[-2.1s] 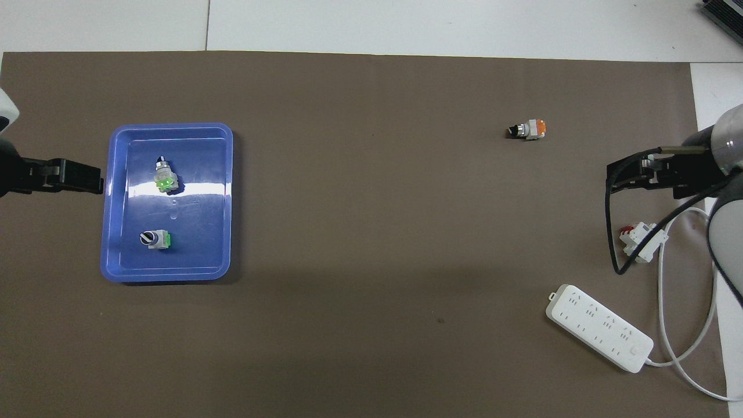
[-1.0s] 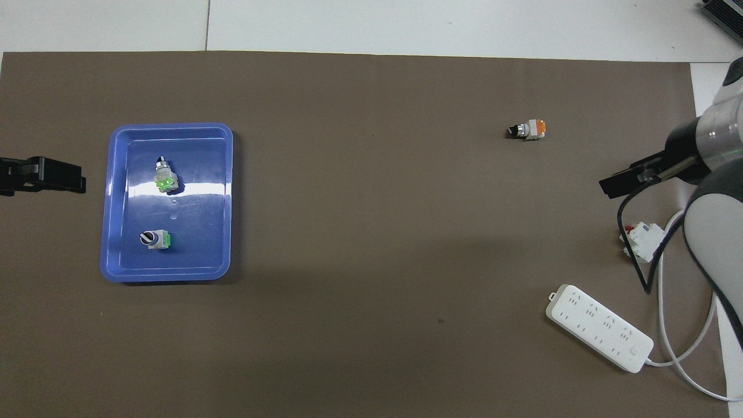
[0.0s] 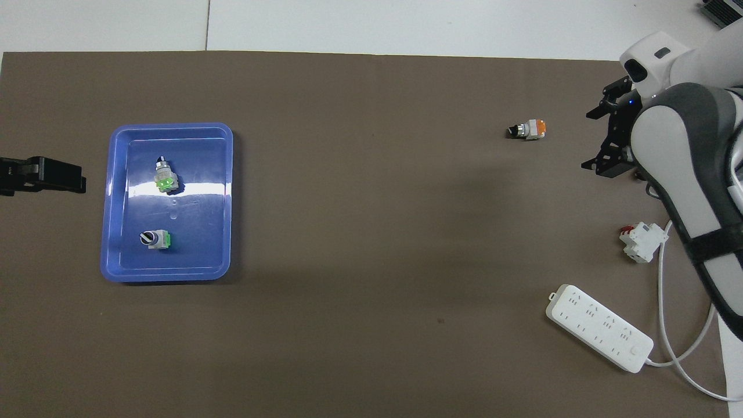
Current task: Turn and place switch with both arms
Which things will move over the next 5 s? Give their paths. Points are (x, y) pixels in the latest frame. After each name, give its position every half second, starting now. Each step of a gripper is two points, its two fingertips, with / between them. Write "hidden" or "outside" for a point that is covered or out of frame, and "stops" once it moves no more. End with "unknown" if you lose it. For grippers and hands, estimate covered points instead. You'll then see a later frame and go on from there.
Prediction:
grey and orange rotary switch: (527, 130) (527, 130) (527, 130) (528, 130) (532, 125) (536, 120) (522, 122) (474, 137) (426, 151) (376, 166) (339, 172)
robot's left gripper: (78, 185)/(10, 188) (78, 185)/(10, 188) (78, 185)/(10, 188) (78, 185)/(10, 188) (78, 185)/(11, 188) (79, 185)/(11, 188) (83, 188)/(16, 191) (124, 199)/(70, 206) (173, 192)/(137, 211) (233, 167)/(218, 194) (287, 168)/(279, 190)
robot's right gripper: (591, 118)/(587, 165) (554, 117)/(555, 159) (540, 112)/(544, 151) (536, 105)/(541, 144) (531, 112)/(536, 149) (534, 122)/(536, 139) (541, 100)/(541, 118) (507, 100)/(509, 121) (433, 126)/(439, 150) (379, 151)/(384, 175) (346, 155)/(348, 181)

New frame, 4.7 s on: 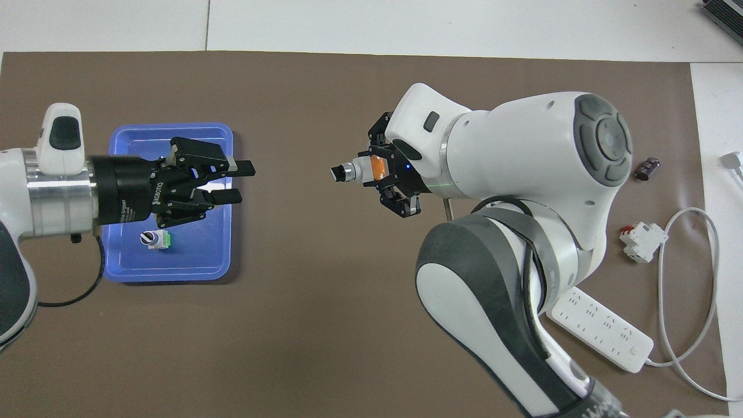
grey and orange rotary switch: (360, 171) (333, 172) (333, 171) (333, 171) (336, 170) (337, 170) (339, 170) (341, 168) (339, 168) stops
robot's left gripper: (252, 167)/(239, 193) (298, 168)/(290, 190) (304, 163)/(298, 182) (307, 158)/(302, 176) (313, 164)/(311, 171) (313, 165)/(311, 170) (314, 165)/(314, 171) (315, 162)/(317, 169) (312, 163)/(315, 170) stops
robot's right gripper: (365, 154)/(369, 179) (341, 156)/(342, 182) (341, 155)/(342, 181) (342, 155)/(343, 181) (343, 154)/(344, 180) (344, 154)/(344, 180) (346, 154)/(346, 180) (348, 152)/(348, 178) (346, 153)/(346, 179) stops

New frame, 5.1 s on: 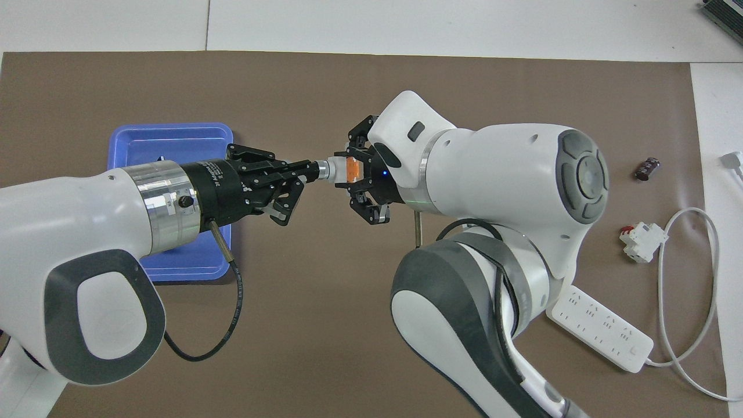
grey and orange rotary switch: (333, 170) (310, 151) (295, 151) (244, 158) (191, 192) (178, 223) (187, 236) (206, 250) stops
robot's left gripper: (307, 165)/(312, 170) (286, 152)/(291, 156) (274, 150)/(278, 156) (225, 149)/(226, 156) (163, 186)/(160, 191) (163, 219)/(158, 222) (172, 224)/(159, 227) (156, 206)/(114, 214) (102, 210)/(47, 218) (102, 185)/(33, 192) (106, 175)/(43, 181)
robot's right gripper: (342, 154)/(342, 180) (347, 138)/(347, 194) (365, 127)/(362, 187) (424, 124)/(408, 177) (470, 116)/(437, 161) (500, 112)/(453, 139) (602, 110)/(548, 118) (683, 157)/(623, 153) (670, 187)/(610, 178) (675, 190)/(616, 180) (675, 190)/(616, 179)

